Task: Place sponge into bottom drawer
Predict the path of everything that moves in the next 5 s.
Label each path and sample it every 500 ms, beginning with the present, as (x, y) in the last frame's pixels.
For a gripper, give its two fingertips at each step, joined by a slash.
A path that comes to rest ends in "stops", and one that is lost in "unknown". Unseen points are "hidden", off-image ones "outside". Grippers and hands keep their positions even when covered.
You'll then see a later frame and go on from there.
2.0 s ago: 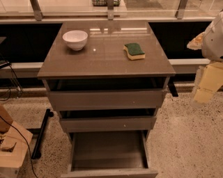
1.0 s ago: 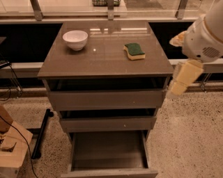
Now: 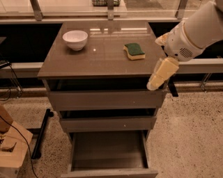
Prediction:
green and yellow sponge: (134, 51) (134, 51) (134, 51) (134, 51) (134, 51) (134, 51) (134, 51) (134, 51) (134, 51) (133, 49) (128, 44)
robot gripper with yellow fingers: (151, 87)/(157, 41) (132, 79)/(142, 39) (114, 71)/(128, 37) (113, 70)/(130, 39) (112, 70)/(132, 41) (112, 68)/(134, 42) (114, 63)/(137, 41) (118, 60)/(140, 42) (122, 59)/(142, 43) (124, 57)/(141, 43) (122, 52)/(137, 39)

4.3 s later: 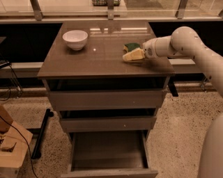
green and yellow sponge: (134, 51) (130, 46) (125, 41) (119, 39) (108, 59) (110, 73) (107, 76) (106, 87) (111, 103) (116, 114) (116, 117)
robot gripper with yellow fingers: (124, 58)/(143, 44) (122, 54)/(138, 40) (120, 49)/(134, 36) (117, 49)/(128, 34) (109, 70)/(116, 50) (112, 85)/(117, 64) (110, 88)/(114, 66) (109, 98)/(111, 78) (115, 113)/(116, 94) (119, 124)/(120, 106) (119, 126)/(120, 110)

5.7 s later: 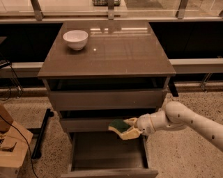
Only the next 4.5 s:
green and yellow sponge: (120, 127) (119, 130) (118, 135) (116, 141) (117, 146) (121, 149) (123, 150) (123, 151) (124, 156) (124, 159)
robot gripper with yellow fingers: (122, 137)/(124, 121) (121, 139)/(124, 125) (119, 144)/(123, 130) (118, 149)/(121, 136) (118, 155)/(123, 143) (120, 157)/(127, 147) (122, 157)/(129, 148) (121, 157)/(129, 147) (120, 159)/(129, 148) (119, 161)/(129, 148)

